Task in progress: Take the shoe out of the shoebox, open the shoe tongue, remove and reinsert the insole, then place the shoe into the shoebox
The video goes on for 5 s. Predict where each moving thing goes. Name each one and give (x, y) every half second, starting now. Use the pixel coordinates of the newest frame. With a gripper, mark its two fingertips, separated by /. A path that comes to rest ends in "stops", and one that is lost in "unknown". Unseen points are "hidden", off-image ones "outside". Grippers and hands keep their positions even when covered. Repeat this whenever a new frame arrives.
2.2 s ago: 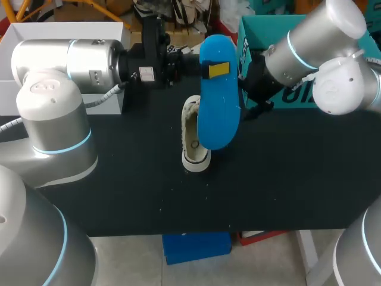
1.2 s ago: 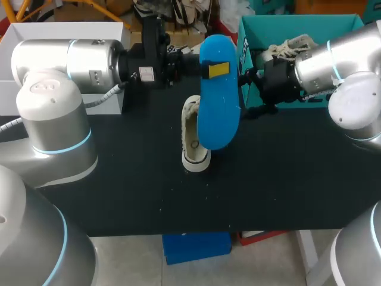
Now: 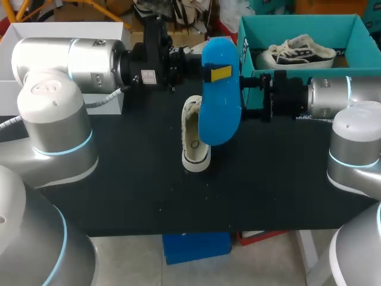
white insole with blue underside: (220, 92) (227, 104) (229, 106) (225, 118) (209, 151) (197, 158) (196, 139) (201, 125) stops
robot's left gripper: (231, 67)/(231, 70) (239, 99)/(239, 103) (239, 105)/(238, 109) (241, 127)/(240, 131) (218, 175)/(217, 178) (206, 186)/(206, 188) (206, 163)/(206, 165) (211, 145)/(211, 147) stops
robot's right gripper: (224, 87)/(226, 110) (224, 87)/(227, 110) (224, 87)/(227, 110) (224, 87)/(227, 110) (224, 87)/(227, 110) (224, 87)/(227, 110) (224, 87)/(227, 110) (224, 87)/(226, 110) (219, 94)/(220, 116) (207, 101)/(207, 121) (203, 109)/(204, 113)

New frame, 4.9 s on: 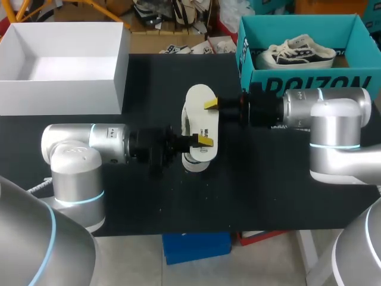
robot's left gripper: (212, 144)/(212, 146) (211, 141)/(211, 148) (197, 124)/(186, 145) (199, 106)/(179, 127) (226, 95)/(197, 109) (233, 104)/(198, 108) (232, 110)/(195, 110) (236, 110)/(199, 113) (231, 111)/(194, 114) (225, 94)/(190, 97) (224, 79)/(190, 82)

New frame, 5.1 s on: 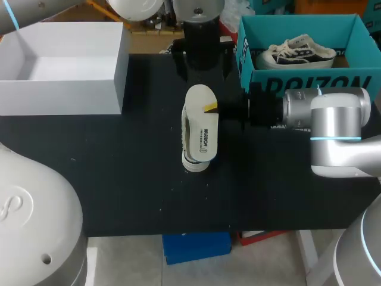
robot's left gripper: (224, 77)/(191, 80) (221, 68)/(189, 71) (218, 59)/(187, 64) (225, 70)/(194, 74) (228, 98)/(194, 102) (231, 117)/(195, 123) (217, 112)/(185, 126) (200, 109)/(175, 128) (194, 115)/(178, 133) (196, 109)/(192, 128) (202, 115)/(204, 132)

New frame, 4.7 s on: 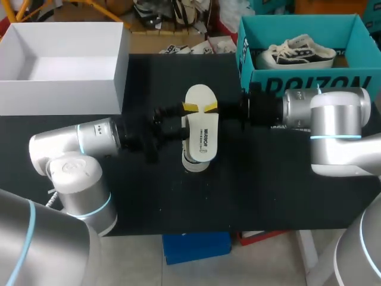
white insole with blue underside: (202, 123) (202, 123) (203, 124) (203, 132) (197, 149) (187, 164) (182, 172) (180, 174) (184, 166) (187, 157) (190, 150)
robot's left gripper: (198, 111)/(199, 129) (204, 117)/(205, 130) (203, 124)/(203, 125) (206, 132)/(205, 133) (199, 151)/(199, 152) (187, 164)/(186, 165) (184, 173)/(182, 175) (182, 176)/(180, 178) (187, 168)/(185, 169) (189, 160)/(188, 161) (191, 151)/(190, 153)
robot's right gripper: (203, 111)/(203, 112) (203, 111)/(203, 112) (203, 110)/(203, 112) (211, 103)/(214, 120) (228, 111)/(233, 134) (244, 119)/(253, 143) (255, 121)/(267, 146) stops

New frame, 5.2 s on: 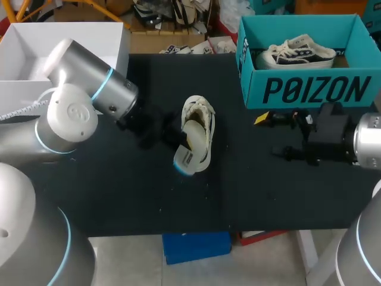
white insole with blue underside: (190, 148) (190, 145) (192, 142) (193, 138) (193, 138) (194, 138) (194, 137) (195, 136) (195, 134) (196, 132) (197, 131)
robot's left gripper: (192, 149)/(191, 151) (191, 148)/(190, 150) (192, 147)/(190, 148) (193, 142)/(192, 143) (198, 138)/(192, 143) (201, 137)/(189, 148) (195, 144)/(189, 150) (191, 148)/(190, 149) (191, 145)/(190, 146) (191, 142)/(190, 143) (193, 141)/(192, 142)

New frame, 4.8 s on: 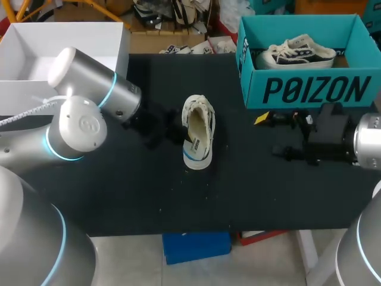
robot's left gripper: (193, 141)/(191, 143) (197, 139)/(193, 142) (200, 141)/(190, 149) (193, 151)/(191, 152) (194, 149)/(192, 150) (193, 146)/(192, 147) (196, 141)/(194, 142) (198, 141)/(197, 142) (201, 134)/(187, 146) (191, 138)/(183, 142) (192, 143)/(192, 143)

